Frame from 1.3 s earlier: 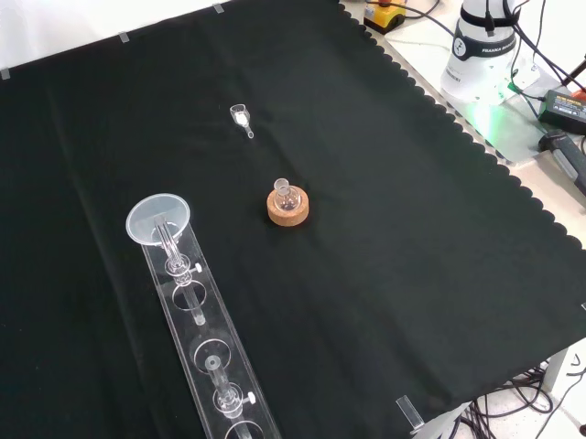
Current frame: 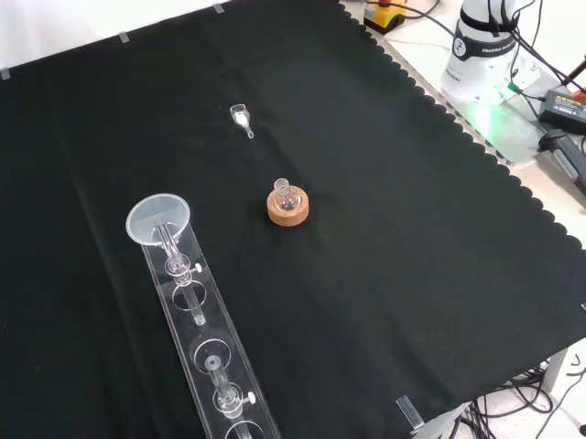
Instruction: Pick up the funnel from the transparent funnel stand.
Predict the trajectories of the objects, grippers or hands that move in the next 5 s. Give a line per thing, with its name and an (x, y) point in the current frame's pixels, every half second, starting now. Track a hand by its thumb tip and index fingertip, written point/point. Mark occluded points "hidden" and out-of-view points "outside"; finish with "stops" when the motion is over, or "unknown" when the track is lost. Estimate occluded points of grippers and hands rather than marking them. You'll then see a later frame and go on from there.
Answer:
five-fingered robot hand: outside (267, 11)/(159, 0) (217, 73)/(105, 50) (209, 121)/(101, 107) (201, 170)/(97, 164) (199, 211)/(99, 211) (204, 234)/(107, 235) (204, 243)/(109, 242) (198, 247)/(109, 242) (192, 246)/(110, 239) (188, 247)/(114, 236)

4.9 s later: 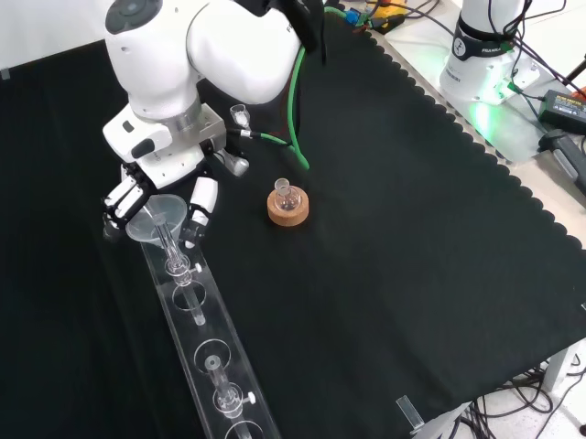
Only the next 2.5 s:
translucent plastic funnel: (157, 227) (162, 224) (157, 197) (156, 117) (200, 53) (235, 2)
five-fingered robot hand: (188, 245)/(112, 237) (188, 251)/(122, 232) (183, 228)/(115, 203) (177, 166)/(102, 133) outside outside

